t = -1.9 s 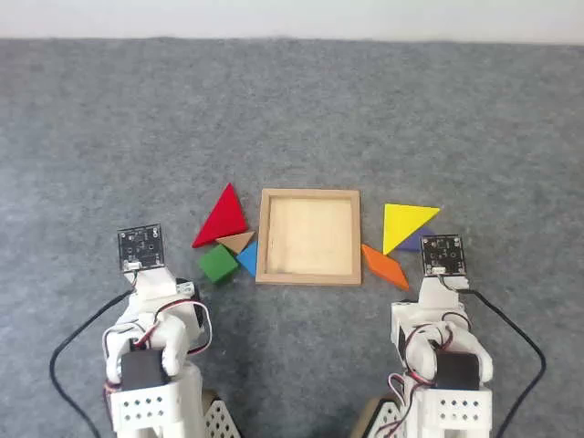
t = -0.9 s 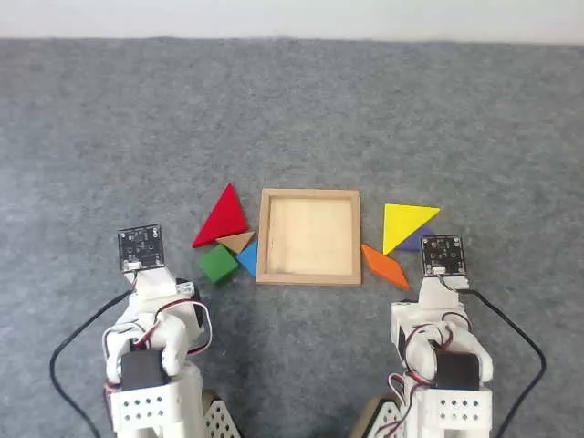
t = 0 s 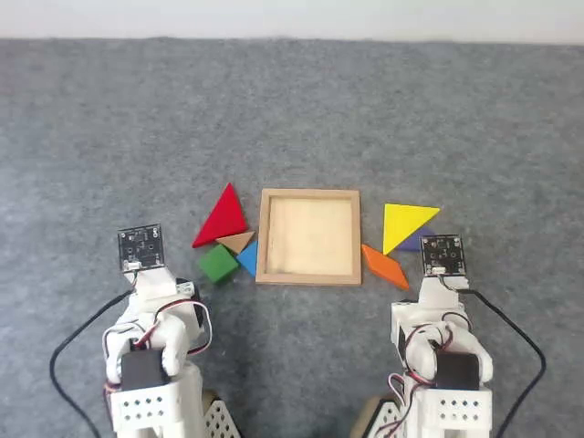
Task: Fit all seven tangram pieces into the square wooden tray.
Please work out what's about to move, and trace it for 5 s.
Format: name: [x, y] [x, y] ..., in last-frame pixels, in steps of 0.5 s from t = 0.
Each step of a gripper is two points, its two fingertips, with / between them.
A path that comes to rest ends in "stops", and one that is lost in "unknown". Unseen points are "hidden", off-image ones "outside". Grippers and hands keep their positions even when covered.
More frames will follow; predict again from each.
left gripper: [173, 294]/[164, 296] [161, 297]/[151, 300] [157, 301]/[147, 301] [157, 297]/[146, 296] [200, 262]/[185, 254] [237, 255]/[200, 228] [249, 222]/[203, 212] [248, 225]/[203, 212] [249, 224]/[202, 210] [254, 228]/[204, 207] [256, 228]/[206, 204]
right gripper: [417, 308]/[426, 308] [426, 297]/[437, 297] [411, 263]/[421, 267] [406, 237]/[415, 245] [411, 244]/[419, 253] [412, 247]/[421, 255] stops

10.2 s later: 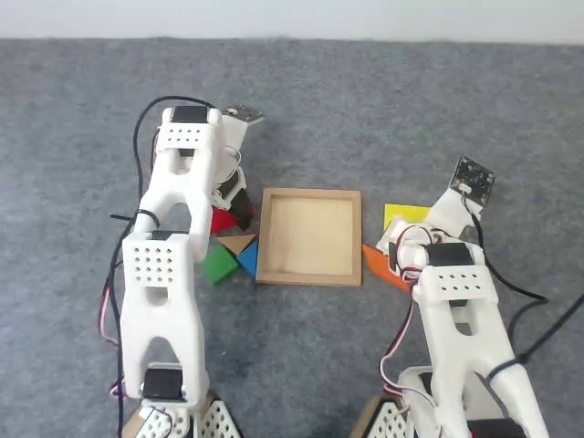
red large triangle: [223, 210] [231, 197] [237, 174] [238, 172] [238, 172] [238, 172] [237, 173] [236, 173] [237, 170] [239, 167] [238, 173]
left gripper: [245, 229]/[210, 195] [239, 220]/[216, 187] [232, 214]/[219, 173] [255, 189]/[215, 162] [278, 181]/[225, 163] [279, 177]/[224, 163] [277, 176]/[223, 163] [271, 181]/[223, 165] [263, 172]/[221, 167] [254, 160]/[219, 170] [250, 161]/[217, 174]

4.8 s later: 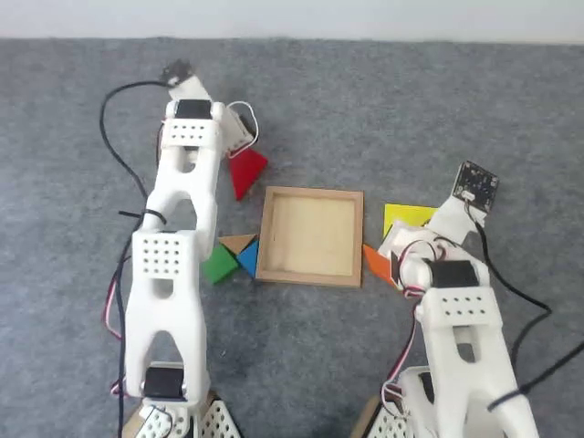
red large triangle: [240, 164] [235, 186] [232, 205] [234, 214] stops
left gripper: [248, 153]/[217, 172] [252, 174]/[217, 179] [255, 191]/[214, 182] [251, 208]/[209, 183] [249, 228]/[212, 194] [254, 230]/[217, 197] [254, 229]/[217, 198] [253, 232]/[218, 200] stops

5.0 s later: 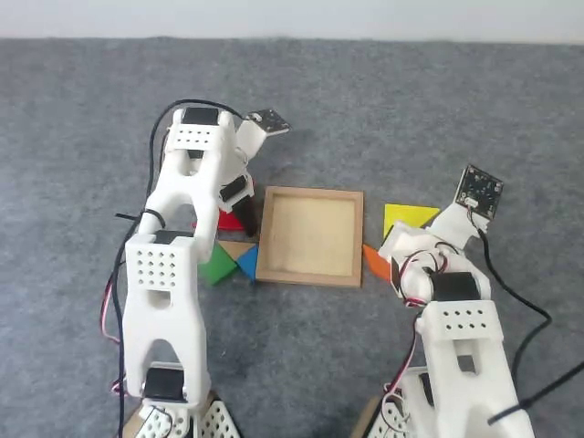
red large triangle: [234, 213] [234, 213] [235, 214] [245, 224] [251, 235] [253, 225] [266, 233] [270, 239] [275, 244] [279, 249] [274, 252]
blue small triangle: [249, 262] [249, 262] [249, 262] [249, 268] [249, 272] stops
left gripper: [252, 236]/[220, 201] [247, 229]/[221, 201] [244, 222]/[224, 201] [251, 230]/[235, 212] [254, 246]/[239, 226] [253, 244]/[239, 223] [269, 239]/[250, 229] [273, 240]/[251, 230] [277, 241]/[253, 231] [276, 238]/[249, 228] [242, 250]/[217, 245]

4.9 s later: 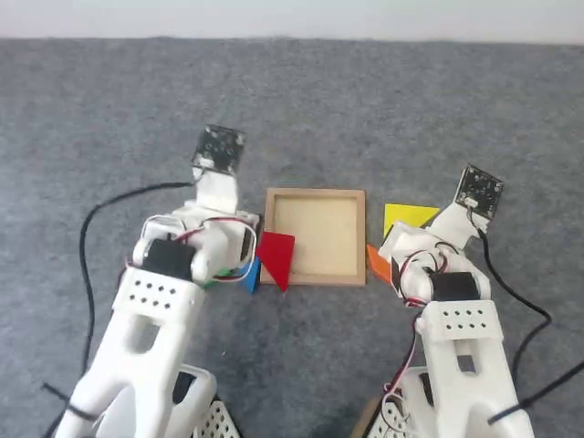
red large triangle: [274, 252] [274, 252] [274, 253] [281, 250] [286, 248] [286, 246] [288, 243] [289, 240] [289, 239] [284, 229] [283, 230]
left gripper: [241, 247]/[215, 243] [246, 260]/[224, 254] [258, 254]/[239, 248] [270, 252]/[253, 246] [272, 265]/[256, 255] [271, 274]/[256, 263] [275, 275]/[260, 264] [278, 276]/[264, 266] [291, 267]/[278, 255] [287, 253]/[274, 242] [253, 267]/[238, 258]
right gripper: [411, 256]/[419, 265] [411, 256]/[419, 265] [407, 256]/[416, 263] [404, 258]/[414, 263] [402, 258]/[412, 263] [399, 260]/[410, 263] [395, 262]/[405, 264] [390, 265]/[401, 265] [391, 265]/[402, 265] [391, 265]/[402, 265] [403, 261]/[414, 261]

